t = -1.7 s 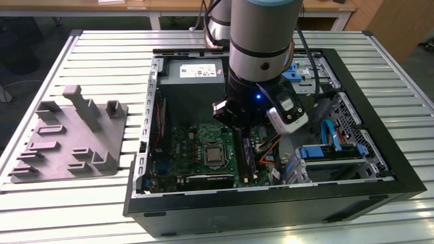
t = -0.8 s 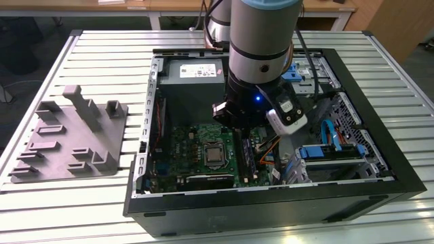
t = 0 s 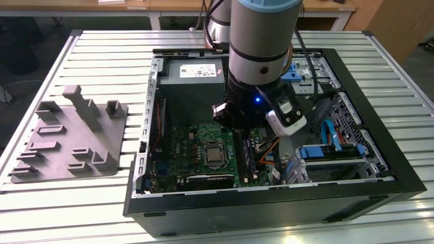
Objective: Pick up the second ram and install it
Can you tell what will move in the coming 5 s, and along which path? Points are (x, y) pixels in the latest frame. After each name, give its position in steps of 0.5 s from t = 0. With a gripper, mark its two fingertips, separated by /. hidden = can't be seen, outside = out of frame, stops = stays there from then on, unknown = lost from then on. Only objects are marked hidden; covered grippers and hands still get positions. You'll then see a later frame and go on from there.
gripper: (247, 138)/(246, 138) (247, 138)/(246, 138) (247, 138)/(245, 139) (247, 139)/(245, 139) (247, 139)/(245, 139) (247, 140)/(245, 140) (247, 140)/(245, 141) (247, 142)/(245, 142) (247, 144)/(245, 144) stops

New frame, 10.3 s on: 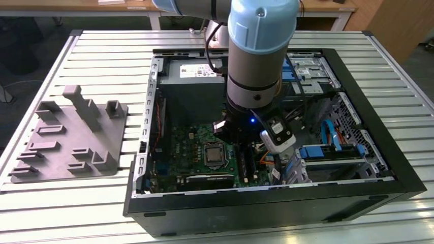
gripper: (246, 151)/(244, 151) (246, 151)/(244, 151) (247, 150)/(242, 151) (247, 150)/(242, 151) (248, 147)/(243, 148) (248, 143)/(244, 144) (246, 140)/(246, 140) stops

